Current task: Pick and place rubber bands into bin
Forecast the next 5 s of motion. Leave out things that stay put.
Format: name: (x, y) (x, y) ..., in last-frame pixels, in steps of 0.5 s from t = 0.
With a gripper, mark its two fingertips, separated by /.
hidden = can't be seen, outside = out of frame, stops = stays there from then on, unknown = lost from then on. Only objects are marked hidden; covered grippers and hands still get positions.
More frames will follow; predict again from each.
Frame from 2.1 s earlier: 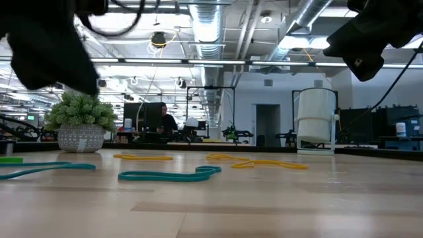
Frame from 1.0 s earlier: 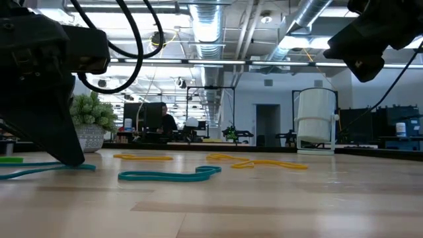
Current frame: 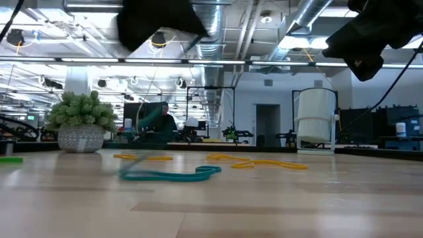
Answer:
robot's left gripper: (219, 36)/(219, 36) outside outside outside outside outside outside (176, 48)/(174, 48) (142, 40)/(141, 41) (203, 94)/(205, 83) (210, 177)/(214, 178)
robot's right gripper: (325, 45)/(322, 53) (325, 44)/(322, 52) (317, 49)/(315, 57) (318, 50)/(316, 58) (318, 47)/(316, 55) (318, 47)/(316, 55) (325, 44)/(322, 53) (328, 45)/(325, 54) (325, 59)/(322, 66) (324, 59)/(321, 67) (321, 62)/(319, 69)

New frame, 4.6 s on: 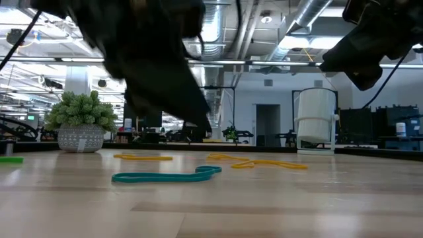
teal rubber band: (168, 176) (168, 176) (195, 166) hidden hidden hidden hidden hidden hidden hidden hidden
robot's left gripper: (206, 124)/(208, 117) (205, 179)/(209, 181) (210, 176)/(210, 176) outside outside outside outside outside outside outside outside
robot's right gripper: (322, 60)/(320, 67) (321, 62)/(319, 69) (321, 62)/(319, 69) (321, 62)/(318, 69) (310, 65)/(309, 72) (318, 66)/(315, 73) (357, 16)/(345, 27) outside/(352, 2) outside outside (280, 75)/(278, 83)

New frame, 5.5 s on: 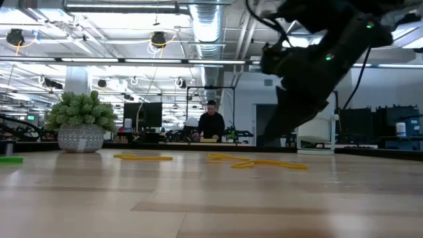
yellow rubber band: (269, 164) (269, 164) (302, 144) hidden hidden hidden hidden hidden hidden hidden hidden
robot's right gripper: (262, 141)/(264, 141) (257, 167)/(259, 165) (293, 140)/(293, 140) outside outside outside outside outside (359, 75)/(356, 78) (245, 118)/(245, 118) (217, 150)/(218, 149)

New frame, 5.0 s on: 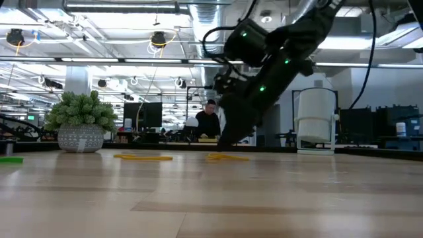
yellow rubber band: (226, 157) (221, 155) (225, 157) (225, 157) (225, 157) (225, 157) (211, 134) (377, 15) hidden hidden hidden
robot's right gripper: (217, 150)/(218, 149) (211, 158)/(211, 158) (236, 105)/(236, 105) (244, 93)/(244, 93) (225, 152)/(229, 148) (217, 168)/(221, 166) (216, 120)/(217, 120) outside outside outside outside

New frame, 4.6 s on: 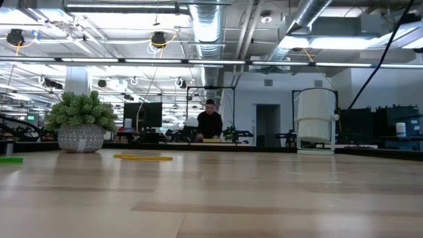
robot's right gripper: outside outside (291, 17)/(291, 21) (163, 79)/(164, 81) (139, 148)/(141, 147) (130, 166)/(133, 164) (145, 140)/(145, 140) outside outside stops

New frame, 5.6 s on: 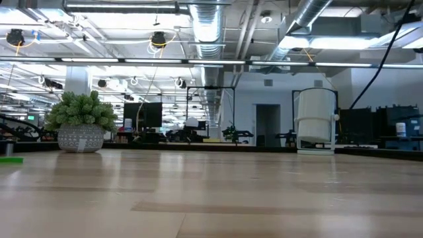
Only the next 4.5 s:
robot's right gripper: outside outside outside outside outside outside (401, 27)/(391, 36) (366, 80)/(360, 85) (366, 72)/(359, 78) (366, 72)/(359, 78)

